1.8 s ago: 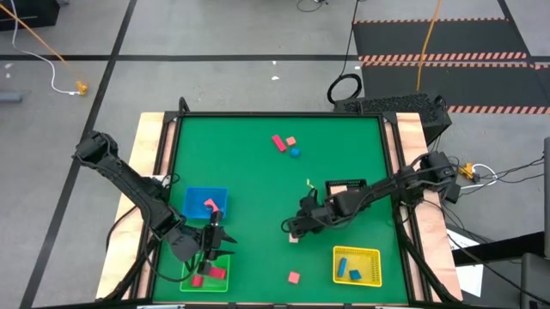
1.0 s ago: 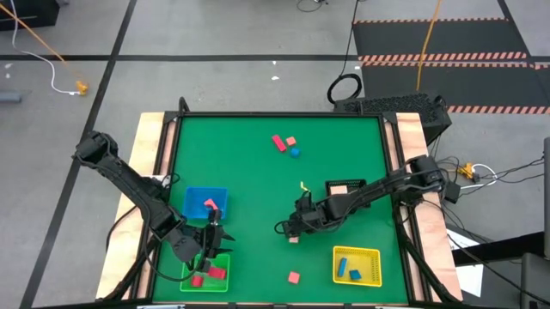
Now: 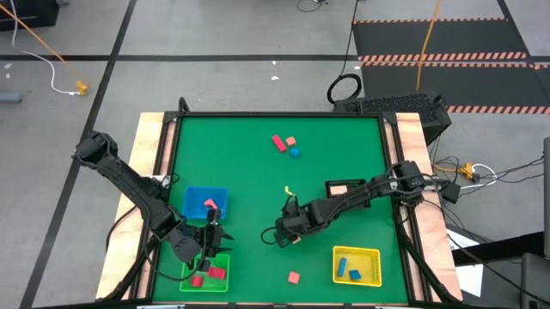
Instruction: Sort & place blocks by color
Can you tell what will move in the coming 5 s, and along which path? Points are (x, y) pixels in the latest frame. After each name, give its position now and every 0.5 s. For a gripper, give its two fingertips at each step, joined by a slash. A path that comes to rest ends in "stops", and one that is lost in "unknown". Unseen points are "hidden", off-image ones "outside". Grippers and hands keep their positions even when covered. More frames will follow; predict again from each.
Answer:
plain wooden block: (294, 236) (294, 231) (292, 223) (291, 221) (292, 221) (293, 219) (293, 214) (313, 199) (333, 195) (339, 199) hidden
robot's left gripper: (234, 240)/(232, 249) (238, 232)/(237, 241) (245, 213)/(246, 222) (245, 211)/(245, 219) (244, 211)/(245, 219) (244, 210)/(244, 219) (244, 210)/(244, 219) (244, 210)/(245, 219) (244, 210)/(245, 219) (245, 207)/(246, 216) (251, 184)/(254, 192)
robot's right gripper: (292, 230)/(296, 227) (298, 209)/(301, 207) (294, 205)/(296, 202) (289, 219)/(297, 210) (286, 223)/(292, 211) (288, 222)/(293, 210) (289, 220)/(292, 215) (309, 198)/(312, 193) (334, 194)/(337, 188) (340, 200)/(346, 193) (329, 201)/(337, 192)

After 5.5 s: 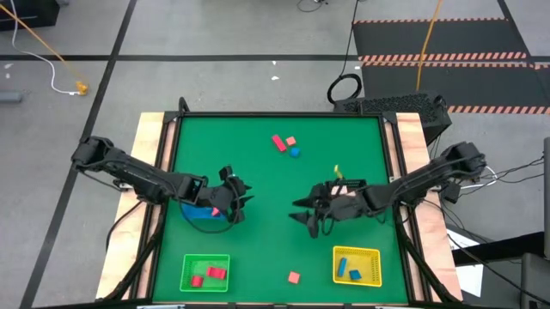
pink cube: (294, 277) (294, 277) (294, 277) (294, 277) (293, 276) (292, 273) (288, 265) (282, 253) (273, 227) (269, 204) (270, 189)
robot's left gripper: (252, 189)/(254, 196) (250, 205)/(250, 213) (250, 208)/(250, 216) (249, 208)/(250, 217) (248, 213)/(248, 222) (247, 214)/(248, 223) (247, 214)/(248, 223) (249, 213)/(250, 221) (251, 200)/(254, 208) (256, 188)/(259, 195) (258, 191)/(261, 199)
robot's right gripper: (290, 214)/(293, 203) (285, 244)/(287, 235) (288, 268)/(290, 254) (294, 282)/(290, 264) (292, 285)/(288, 268) (290, 280)/(287, 263) (291, 274)/(291, 261) (282, 261)/(282, 255) (270, 229)/(270, 222) (267, 206)/(268, 199) (268, 191)/(269, 184)

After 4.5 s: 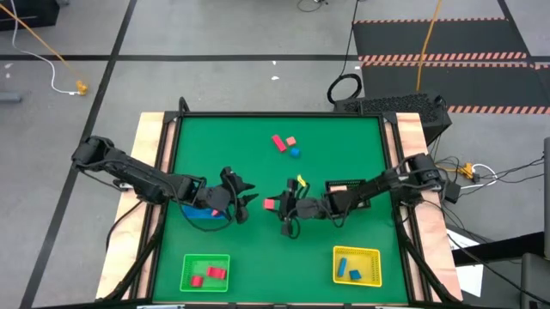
pink cube: (269, 204) (270, 189) (266, 188) (264, 187) (266, 182) (266, 183) (266, 187) (266, 191) (266, 191) (266, 192) (266, 200)
robot's left gripper: (256, 188)/(259, 195) (258, 191)/(261, 199) (260, 184)/(263, 191) (262, 183)/(265, 190) (262, 182)/(265, 189) (255, 179)/(258, 186) (256, 189)/(257, 198) (258, 189)/(261, 199) (258, 202)/(259, 206) (259, 201)/(260, 208) (261, 193)/(263, 207)
robot's right gripper: (267, 206)/(268, 199) (268, 191)/(269, 184) (263, 190)/(264, 184) (263, 189)/(263, 183) (263, 185)/(264, 179) (266, 183)/(267, 177) (266, 190)/(267, 185) (266, 191)/(267, 184) (266, 191)/(267, 185) (266, 191)/(267, 185) (265, 201)/(266, 195)

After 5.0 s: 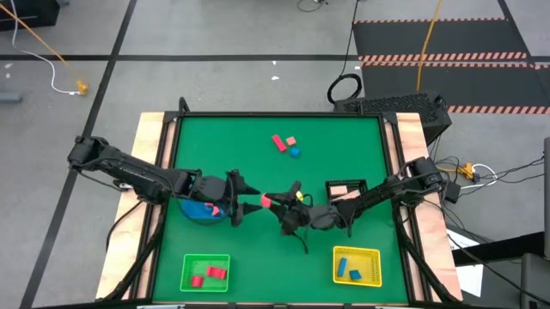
pink cube: (266, 201) (265, 214) (262, 212) (260, 207) (260, 205) (259, 198) (254, 185) hidden hidden hidden hidden
robot's left gripper: (260, 194)/(262, 207) (262, 201)/(261, 214) (263, 206)/(261, 218) (264, 205)/(263, 212) (264, 204)/(263, 211) (264, 200)/(264, 206) (243, 183)/(245, 189) (199, 194)/(203, 199) (198, 197)/(203, 205) (202, 187)/(205, 193) (203, 183)/(205, 189)
robot's right gripper: (265, 202)/(266, 196) (263, 215)/(265, 208) (259, 215)/(260, 208) (258, 211)/(259, 203) (257, 212)/(259, 202) (258, 208)/(263, 192) (285, 177)/(295, 163) (292, 155)/(304, 147) (294, 154)/(306, 147) (285, 143)/(297, 144) (287, 149)/(299, 150)

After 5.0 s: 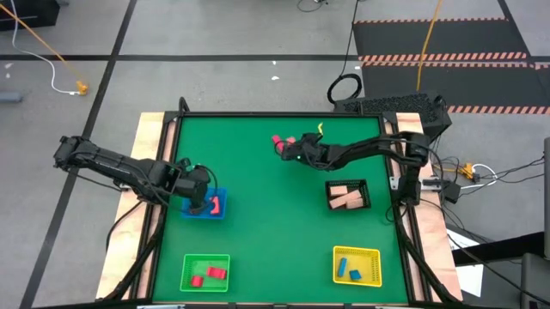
blue cylinder block: hidden hidden hidden hidden hidden hidden (295, 152) hidden hidden hidden (352, 265)
robot's left gripper: (203, 183)/(205, 189) (203, 182)/(206, 188) (203, 182)/(206, 188) (203, 182)/(206, 188) (203, 182)/(206, 188) (203, 182)/(206, 188) (203, 182)/(206, 188) (203, 182)/(206, 188) (204, 177)/(207, 183) (211, 175)/(214, 181) (214, 175)/(217, 181)
robot's right gripper: (287, 148)/(299, 149) (291, 150)/(302, 148) (292, 149)/(300, 146) (289, 150)/(296, 145) (287, 149)/(299, 145) (288, 152)/(301, 149) (293, 153)/(299, 151) (286, 157)/(291, 154) (294, 209)/(296, 206) (334, 262)/(338, 258) (353, 268)/(360, 266)

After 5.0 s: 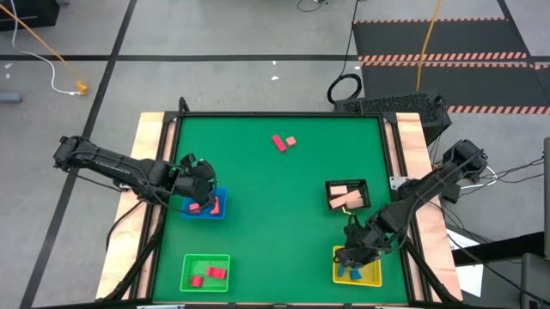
robot's left gripper: (214, 175)/(217, 181) (214, 175)/(217, 181) (214, 175)/(217, 181) (214, 175)/(217, 181) (216, 171)/(219, 177) (219, 165)/(223, 171) stops
robot's right gripper: (353, 268)/(360, 266) (340, 281)/(348, 279) (300, 227)/(304, 220) (299, 152)/(307, 146) (309, 140)/(316, 137) (304, 144)/(310, 140) (279, 150)/(286, 144) (269, 151)/(278, 144) (272, 148)/(283, 141) stops

